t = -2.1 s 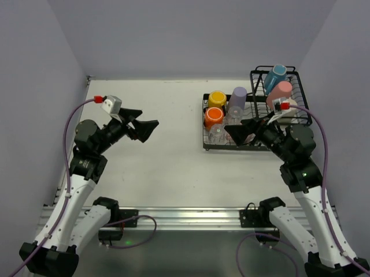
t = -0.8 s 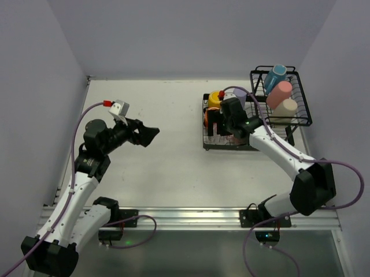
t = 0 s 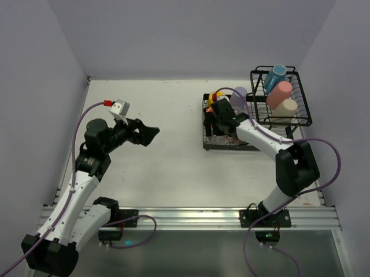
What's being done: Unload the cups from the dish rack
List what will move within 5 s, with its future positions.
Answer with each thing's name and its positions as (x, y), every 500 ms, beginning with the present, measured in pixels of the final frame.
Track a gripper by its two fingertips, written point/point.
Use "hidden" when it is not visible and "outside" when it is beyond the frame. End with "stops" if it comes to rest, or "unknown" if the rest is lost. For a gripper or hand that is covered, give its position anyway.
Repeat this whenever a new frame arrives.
clear glass tumbler: (217, 134) (217, 129) (190, 123) (181, 126) (170, 109) (140, 106) (115, 115) (113, 116) stops
robot's left gripper: (143, 123)/(158, 129) (155, 128)/(166, 133) (170, 130)/(175, 134) (177, 131)/(179, 133) (174, 115)/(174, 115) (132, 106)/(133, 106) (119, 113)/(120, 113) (112, 114)/(119, 113) (108, 91)/(129, 87) (144, 117)/(161, 121) (147, 120)/(162, 129)
robot's right gripper: (210, 132)/(225, 130) (213, 123)/(229, 122) (191, 118)/(200, 118) (183, 123)/(188, 124) (182, 132)/(190, 133) (191, 145)/(205, 142) (192, 148)/(207, 143) (192, 148)/(207, 144) (198, 144)/(214, 140) (205, 126)/(223, 124) (217, 108)/(231, 107)

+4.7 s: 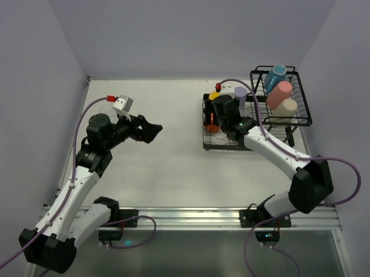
clear glass tumbler: hidden hidden hidden hidden hidden hidden (209, 116) (197, 121) (181, 110) (131, 100) (107, 103)
robot's left gripper: (146, 120)/(161, 127) (153, 124)/(168, 136) (164, 135)/(177, 150) (165, 136)/(178, 152) (164, 136)/(178, 151) (166, 137)/(181, 150) (183, 133)/(196, 140) (194, 131)/(198, 133) (187, 120)/(188, 121) (137, 96)/(138, 96) (110, 98)/(111, 98)
robot's right gripper: (210, 115)/(228, 113) (225, 107)/(236, 108) (227, 110)/(243, 113) (228, 110)/(244, 114) (229, 110)/(243, 114) (227, 99)/(243, 102) (213, 106)/(226, 109) (198, 120)/(206, 121) (192, 126)/(199, 129) (196, 142)/(208, 142) (194, 150)/(207, 148)

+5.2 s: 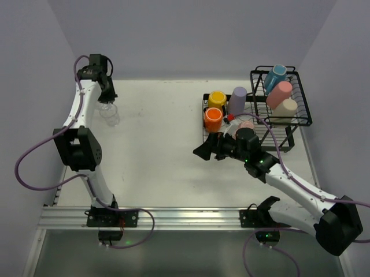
orange mug: (213, 119) (213, 119) (213, 119) (213, 119) (213, 119) (213, 119) (213, 119) (213, 120) (214, 119) (207, 115) (192, 119)
robot's left gripper: (110, 103)/(111, 102) (112, 107)/(113, 107) (113, 110)/(115, 110) (105, 110)/(120, 108) (116, 82)/(139, 80) (136, 119)/(155, 123) (144, 122)/(161, 129) (146, 122)/(162, 130) (149, 123)/(165, 130) (163, 126)/(174, 130) (180, 126)/(182, 128)
robot's right gripper: (194, 151)/(207, 149) (194, 151)/(207, 149) (193, 151)/(208, 148) (194, 150)/(209, 147) (200, 144)/(217, 142) (204, 122)/(224, 123) (205, 113)/(225, 116) (207, 114)/(226, 117) (211, 117)/(229, 120) (204, 108)/(222, 111) (187, 117)/(196, 120)

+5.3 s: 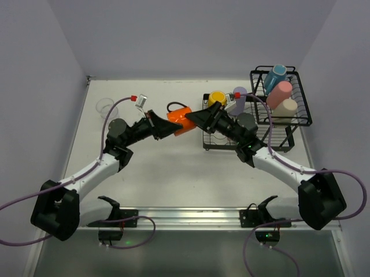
orange mug: (181, 121) (161, 112) (140, 116) stops
yellow mug: (217, 103) (217, 103) (217, 103) (217, 103) (217, 103) hidden hidden (217, 103) (217, 103) (218, 107) (210, 107)
robot's left gripper: (181, 125)/(181, 125) (167, 112)/(168, 112) (146, 121)/(147, 121) (139, 115)/(146, 116) (134, 104)/(153, 106) (145, 108)/(164, 115) (150, 121)/(166, 130) (152, 122)/(168, 132) (152, 122)/(168, 132) (153, 122)/(169, 132) (162, 123)/(175, 128)
robot's right gripper: (186, 115)/(191, 120) (183, 130)/(192, 134) (193, 138)/(205, 138) (196, 140)/(210, 140) (203, 123)/(222, 124) (203, 105)/(223, 106) (206, 99)/(226, 98) (211, 96)/(230, 97) (210, 99)/(229, 100) (213, 101)/(230, 103) (207, 95)/(226, 96)

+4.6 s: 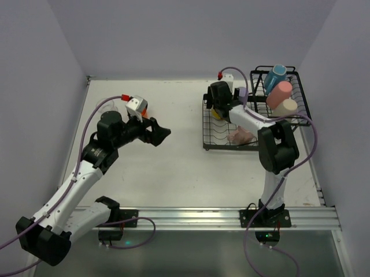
yellow mug: (219, 109) (207, 106) (193, 114) (182, 115) (172, 109) (165, 109) (163, 111) (160, 111) stops
robot's left gripper: (154, 122)/(170, 131) (166, 124)/(178, 129) (181, 123)/(186, 126) (185, 121)/(186, 121) (173, 109)/(174, 109) (171, 113)/(173, 113) (169, 115)/(171, 115) (162, 114)/(167, 115) (155, 109)/(172, 114) (155, 94)/(174, 99) (157, 123)/(173, 134)
robot's right gripper: (214, 102)/(231, 103) (203, 98)/(221, 99) (189, 111)/(200, 115) (185, 110)/(189, 116) (186, 127)/(194, 133) (195, 134)/(207, 136) (198, 138)/(212, 138) (200, 137)/(215, 137) (208, 130)/(227, 129) (219, 125)/(241, 126) (226, 126)/(246, 129)

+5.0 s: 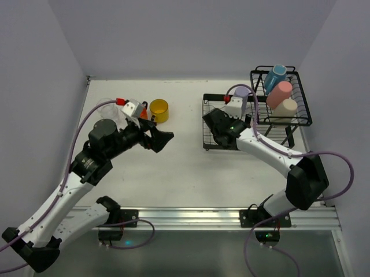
pale pink mug: hidden (243, 133) (243, 133) (243, 133) (243, 133) (243, 133) (243, 133) (243, 133) (243, 132) (234, 124) (225, 116)
robot's left gripper: (157, 123)/(173, 134) (162, 131)/(178, 145) (183, 132)/(198, 144) (229, 124)/(240, 140) (246, 118)/(254, 135) (247, 121)/(255, 138) (247, 121)/(255, 135) (247, 119)/(256, 135) (245, 119)/(254, 135) (242, 119)/(250, 133) (224, 116)/(235, 128)
robot's right gripper: (226, 126)/(246, 129) (224, 123)/(242, 130) (221, 88)/(237, 91) (236, 109)/(250, 107) (242, 118)/(256, 114) (240, 120)/(254, 117) (238, 123)/(252, 118) (239, 123)/(253, 119) (238, 123)/(252, 119) (237, 123)/(252, 118) (235, 119)/(248, 115)

